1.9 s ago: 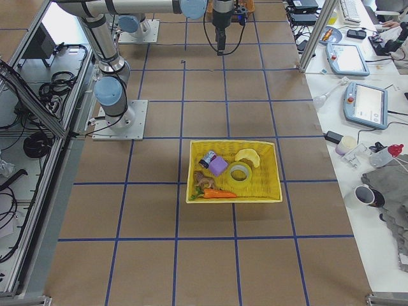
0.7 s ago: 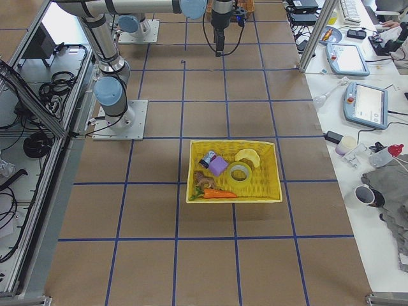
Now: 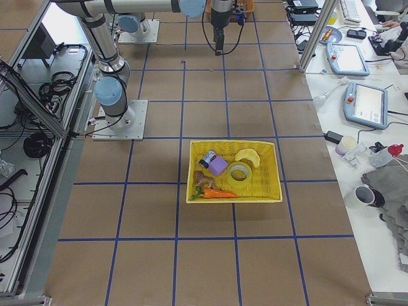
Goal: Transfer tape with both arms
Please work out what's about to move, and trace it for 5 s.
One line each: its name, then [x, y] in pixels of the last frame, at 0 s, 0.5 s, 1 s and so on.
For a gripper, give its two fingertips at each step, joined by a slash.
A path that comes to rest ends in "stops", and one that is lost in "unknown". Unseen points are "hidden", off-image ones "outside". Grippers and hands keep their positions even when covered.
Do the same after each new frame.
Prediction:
yellow tape roll: [239, 174] [239, 174] [239, 174] [239, 174] [239, 174] [239, 174] [240, 172] [243, 166] [244, 137] [240, 99] [233, 73]
left gripper: [218, 55]/[218, 51] [223, 67]/[223, 63] [228, 79]/[229, 75] [233, 96]/[234, 91] [238, 143]/[241, 137] [241, 173]/[244, 167] [241, 175]/[244, 170] [242, 164]/[244, 161] [244, 132]/[245, 130] [241, 94]/[242, 91] [234, 68]/[234, 66]

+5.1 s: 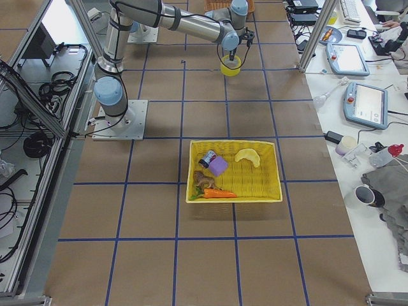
yellow tape roll: [231, 66] [227, 65] [227, 65] [227, 65] [228, 62] [231, 57] [233, 52] hidden hidden hidden hidden
left gripper: [231, 61]/[231, 59] [228, 61]/[228, 59] [226, 61]/[226, 58] [223, 61]/[224, 57] [222, 59]/[223, 56] [221, 57]/[222, 54] [220, 55]/[221, 52] stops

